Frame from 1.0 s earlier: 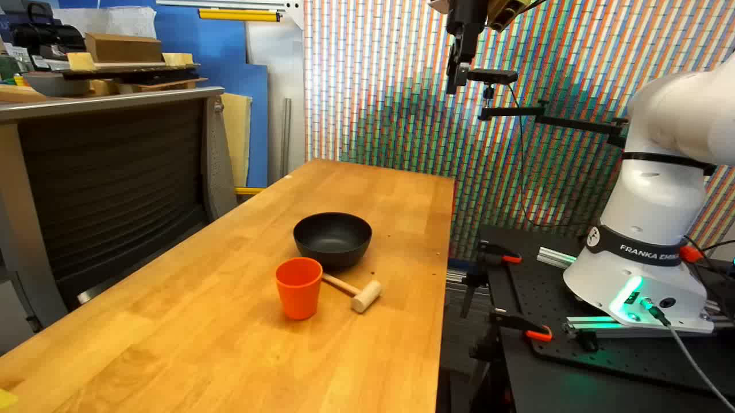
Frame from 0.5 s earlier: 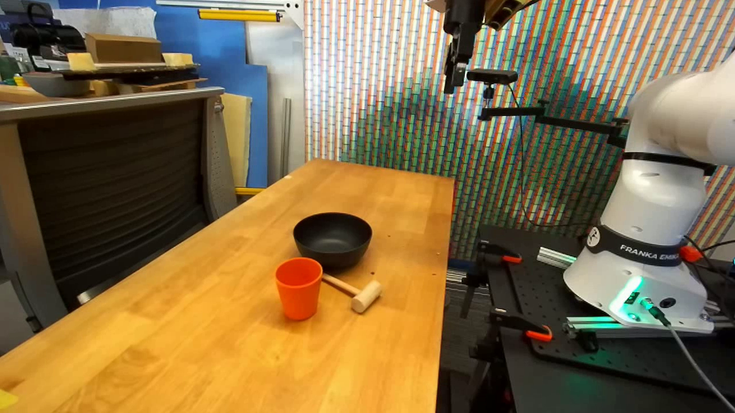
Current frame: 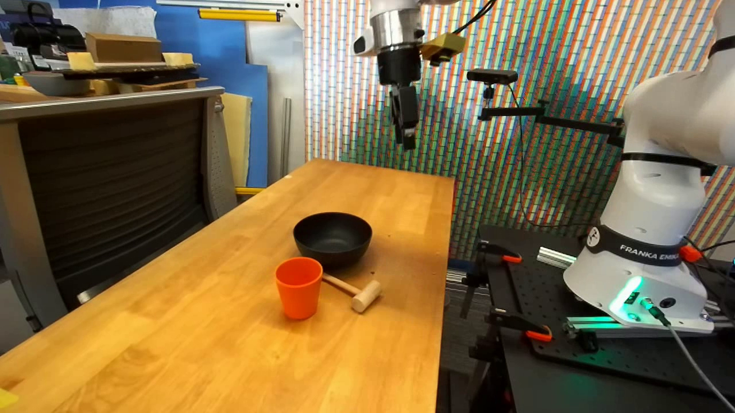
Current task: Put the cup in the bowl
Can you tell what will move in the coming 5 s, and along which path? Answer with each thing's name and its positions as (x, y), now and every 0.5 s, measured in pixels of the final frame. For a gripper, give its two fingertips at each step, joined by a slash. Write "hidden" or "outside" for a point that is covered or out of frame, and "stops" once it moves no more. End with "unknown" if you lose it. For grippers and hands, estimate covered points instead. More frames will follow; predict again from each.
orange plastic cup: (299, 288) (299, 288) (299, 288) (299, 288) (298, 270) (296, 252) (314, 198) (327, 206) (334, 235) stops
gripper: (401, 144)/(409, 150) (346, 203)/(354, 220) (309, 236)/(312, 255) (303, 253)/(303, 271) (313, 266)/(313, 273) (306, 248)/(306, 249) (318, 174)/(317, 174) (344, 197)/(344, 198) (342, 226)/(341, 227) (336, 191)/(330, 201) (342, 124)/(333, 133)

